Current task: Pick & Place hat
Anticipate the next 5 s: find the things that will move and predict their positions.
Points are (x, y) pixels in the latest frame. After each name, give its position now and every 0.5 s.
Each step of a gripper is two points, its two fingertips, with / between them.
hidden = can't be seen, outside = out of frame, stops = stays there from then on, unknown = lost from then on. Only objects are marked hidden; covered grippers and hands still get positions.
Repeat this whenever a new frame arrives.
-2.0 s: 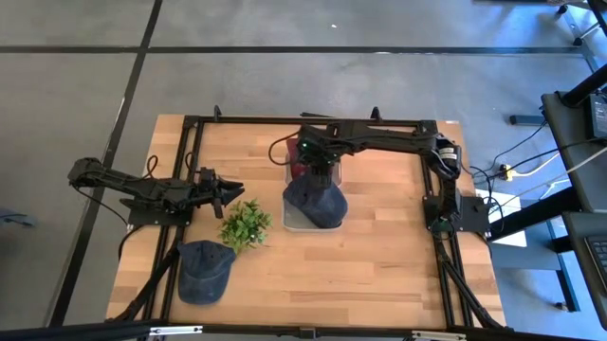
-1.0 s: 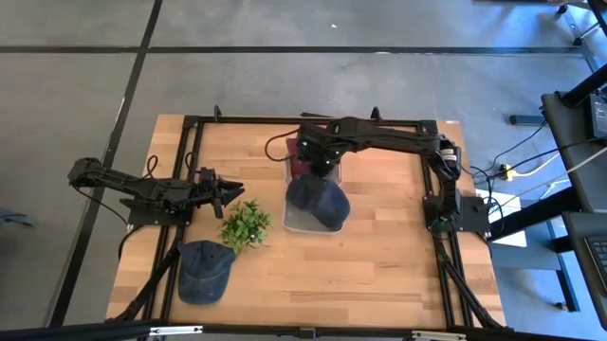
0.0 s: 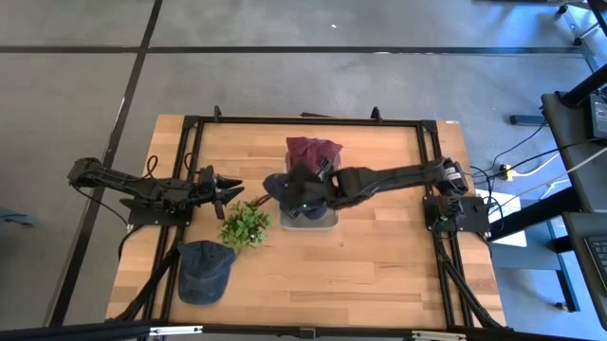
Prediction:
dark navy baseball cap: (296, 194) (298, 198) (306, 202) stops
robot's left gripper: (242, 182)/(244, 188) (242, 182)/(244, 188) (242, 182)/(244, 188) (240, 177)/(242, 182) (244, 191)/(245, 197) (225, 209)/(225, 214) (205, 238)/(208, 243) (209, 242)/(212, 247) (208, 241)/(211, 246) (208, 238)/(213, 243) (209, 241)/(210, 241)
robot's right gripper: (292, 180)/(292, 180) (302, 185)/(302, 184) (319, 191)/(320, 191) (317, 185)/(320, 181) (303, 193)/(306, 186) (319, 190)/(320, 188) stops

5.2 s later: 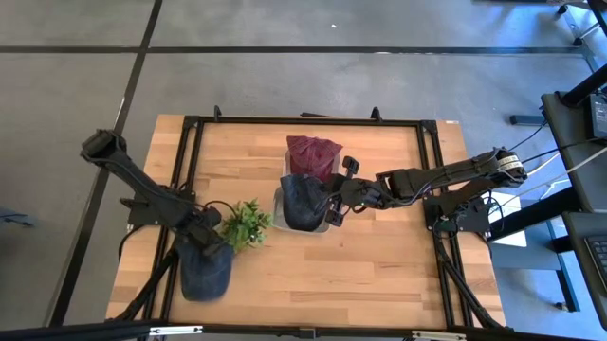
faded blue baseball cap: (204, 267) (222, 242) (241, 217) (270, 210) (299, 203) (304, 202) stops
robot's left gripper: (207, 240)/(207, 241) (191, 242)/(191, 242) (217, 202)/(217, 202) (276, 189)/(276, 189) (298, 186)/(298, 186) (304, 191)/(304, 191) (306, 182)/(308, 184) (304, 183)/(306, 186) (279, 168)/(280, 170) (272, 173)/(273, 175) (273, 174)/(275, 176)
robot's right gripper: (318, 188)/(318, 187) (318, 189)/(318, 187) (318, 188)/(318, 187) (321, 182)/(322, 181) (328, 183)/(328, 181) (330, 184)/(331, 182) (333, 186)/(334, 184) (332, 207)/(332, 206) (327, 222)/(328, 220) stops

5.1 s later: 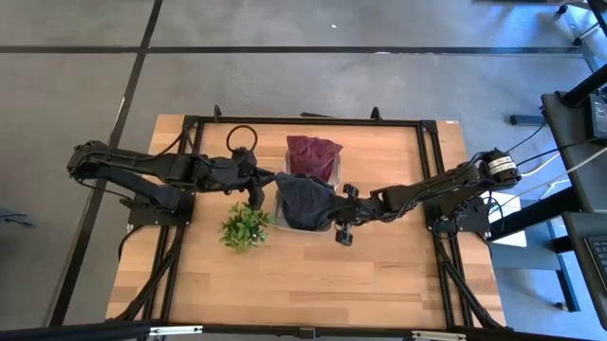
robot's left gripper: (273, 174)/(275, 176) (274, 173)/(275, 176) (274, 174)/(275, 176) (273, 173)/(274, 175) (239, 189)/(239, 192) (237, 196)/(236, 199) (232, 187)/(231, 189) (237, 188)/(237, 191) (239, 188)/(238, 190) (240, 188)/(240, 191) (240, 180)/(240, 183)
robot's right gripper: (327, 218)/(327, 217) (334, 217)/(334, 215) (334, 221)/(335, 219) (327, 219)/(327, 217) (361, 212)/(361, 210) (382, 213)/(382, 211) (395, 207)/(395, 205) (396, 203)/(395, 202) (387, 211)/(387, 210) (384, 205)/(384, 204) (381, 192)/(381, 190)

